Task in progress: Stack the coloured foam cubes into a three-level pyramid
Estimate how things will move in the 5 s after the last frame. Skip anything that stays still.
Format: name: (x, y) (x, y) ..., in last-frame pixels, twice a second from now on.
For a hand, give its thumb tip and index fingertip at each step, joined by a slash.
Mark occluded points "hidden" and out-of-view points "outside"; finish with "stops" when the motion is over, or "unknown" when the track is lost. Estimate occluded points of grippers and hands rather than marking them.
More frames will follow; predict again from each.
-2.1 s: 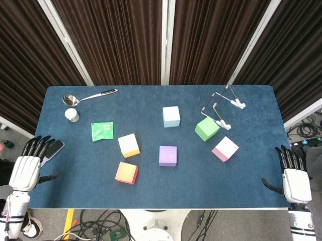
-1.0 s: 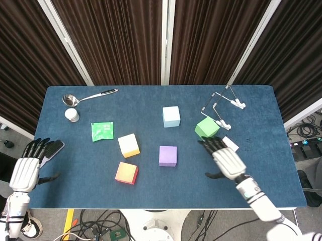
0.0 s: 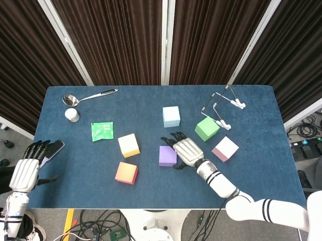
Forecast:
purple foam cube: (168, 156) (168, 154) (172, 150) stops
yellow foam cube: (129, 146) (129, 146) (129, 146) (129, 146) (129, 146) (129, 146) (132, 145) (142, 143) (150, 144) (153, 148) (153, 149)
right robot hand: (173, 167)/(161, 138) (172, 164)/(160, 137) (176, 159)/(164, 132) (177, 162)/(163, 134) (159, 160)/(142, 133) (138, 158)/(120, 132) (132, 153)/(116, 127) (141, 151)/(127, 123) (148, 152)/(136, 123) (151, 156)/(139, 127) (151, 157)/(140, 128)

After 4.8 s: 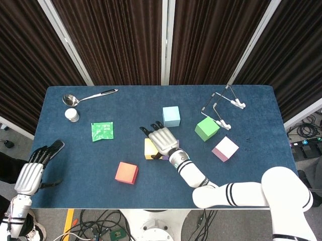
pink foam cube: (225, 149) (225, 149) (225, 149) (225, 149) (225, 149) (225, 149) (225, 149) (225, 149) (225, 149) (221, 150) (210, 151)
left robot hand: (63, 180)/(57, 147) (63, 180)/(58, 148) (62, 180)/(57, 148) (61, 180)/(56, 147) (61, 180)/(55, 147) (62, 179)/(56, 146) (69, 179)/(67, 146) (73, 178)/(72, 146) stops
right robot hand: (151, 157)/(140, 128) (151, 158)/(140, 129) (152, 159)/(140, 130) (152, 159)/(141, 130) (154, 161)/(141, 132) (179, 151)/(165, 118) (225, 156)/(210, 126) (238, 160)/(220, 133) (232, 160)/(214, 136) (225, 160)/(209, 134) (214, 161)/(201, 131)

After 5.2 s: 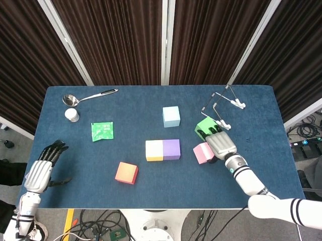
pink foam cube: (205, 152) (192, 150) (193, 150) (190, 148) stops
right robot hand: (208, 161)/(198, 131) (194, 159)/(185, 129) (193, 159)/(185, 129) (188, 157)/(180, 127) (187, 157)/(179, 127) (189, 158)/(180, 129) (191, 158)/(181, 129) stops

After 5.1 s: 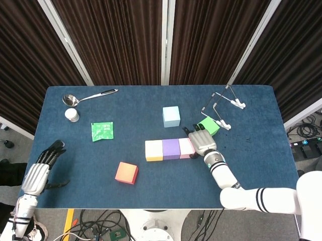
green foam cube: (207, 129) (207, 129) (207, 129) (207, 129) (207, 129) (205, 128) (198, 128) (188, 138) (184, 143) (176, 144) (170, 144)
right robot hand: (190, 156)/(183, 128) (193, 157)/(185, 126) (205, 147)/(194, 115) (213, 136)/(201, 112) (210, 137)/(193, 113) (208, 136)/(192, 109) (202, 137)/(188, 105) (189, 146)/(176, 115) (184, 150)/(170, 119) (176, 151)/(163, 120) (168, 152)/(154, 122)

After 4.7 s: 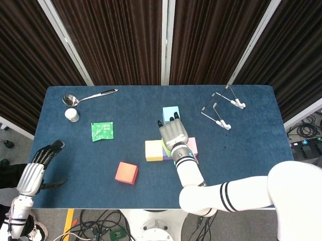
green foam cube: (173, 144) (168, 144) (165, 144) stops
right robot hand: (172, 152)/(158, 121) (166, 152)/(151, 123) (164, 151)/(149, 122) (163, 151)/(148, 122) (163, 151)/(148, 122) (163, 151)/(148, 122) (163, 152)/(149, 122) (165, 153)/(151, 120) (167, 152)/(155, 119) (176, 142)/(166, 107) (180, 129)/(172, 96)

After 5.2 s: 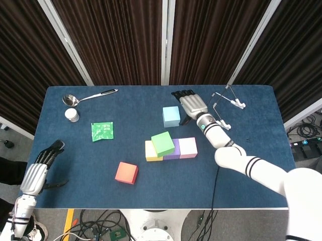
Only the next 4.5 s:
light blue foam cube: (171, 116) (171, 117) (169, 111) (188, 115) (193, 128) (197, 135) (193, 141) (189, 142) (185, 143) (183, 144)
right robot hand: (180, 125)/(171, 93) (172, 125)/(164, 97) (168, 120)/(158, 90) (187, 125)/(175, 91) (192, 137)/(180, 104) (194, 146)/(185, 112) (190, 152)/(181, 118) (186, 152)/(178, 119) (182, 153)/(174, 120) (179, 153)/(171, 120)

